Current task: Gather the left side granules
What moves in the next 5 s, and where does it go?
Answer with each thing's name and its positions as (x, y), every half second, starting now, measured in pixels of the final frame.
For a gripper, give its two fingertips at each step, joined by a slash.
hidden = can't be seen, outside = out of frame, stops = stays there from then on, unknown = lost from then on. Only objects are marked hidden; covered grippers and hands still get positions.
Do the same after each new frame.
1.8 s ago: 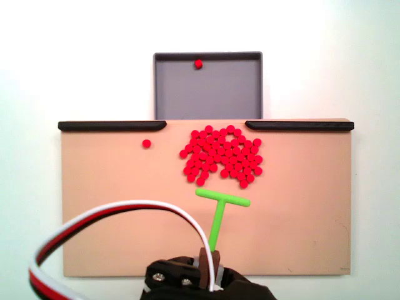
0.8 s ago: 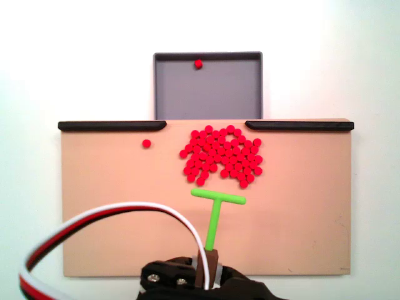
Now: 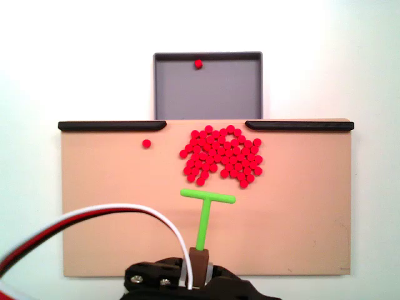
green T-shaped pusher with brown handle: (203, 232) (185, 234) (163, 235) (140, 229) (122, 218) (105, 207) (92, 186) (93, 175) (94, 170) (93, 163) (97, 166)
black robot gripper: (183, 259)/(213, 266) (164, 259)/(194, 268) (139, 261)/(168, 271) (113, 248)/(138, 263) (91, 225)/(108, 246) (74, 202)/(80, 230) (62, 181)/(67, 208) (64, 169)/(69, 196) (65, 164)/(69, 190) (63, 156)/(68, 182) (69, 157)/(72, 183)

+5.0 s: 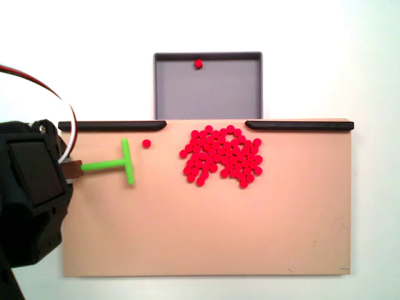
green T-shaped pusher with brown handle: (97, 166) (100, 164) (102, 163) (105, 161) (108, 160) (112, 160) (120, 161) (130, 160) (142, 158) (154, 156) (159, 155)
single red granule: (146, 144) (146, 144) (146, 144) (146, 144) (146, 144) (149, 144) (156, 145) (166, 145) (177, 144) (188, 143) (192, 142)
black robot gripper: (69, 157)/(72, 183) (72, 156)/(75, 182) (75, 155)/(78, 180) (77, 153)/(81, 178) (81, 151)/(84, 176) (85, 150)/(88, 175) (94, 150)/(95, 175) (105, 147)/(106, 172) (119, 145)/(118, 170) (132, 144)/(131, 167) (138, 143)/(137, 166)

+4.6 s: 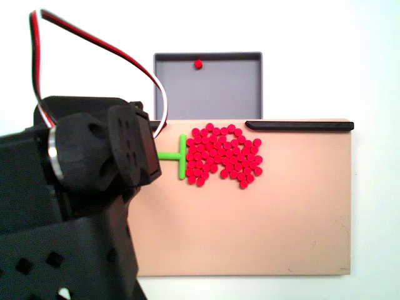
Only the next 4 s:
green T-shaped pusher with brown handle: (156, 156) (160, 155) (118, 169) (127, 228) (152, 254) (189, 239) (203, 236) (205, 235) (206, 234)
black robot gripper: (134, 143)/(134, 167) (139, 142)/(138, 166) (90, 157)/(92, 183) (97, 238)/(117, 255) (128, 281)/(160, 288) (176, 273)/(209, 271) (189, 270)/(222, 268) (190, 267)/(221, 267) (190, 266)/(221, 267)

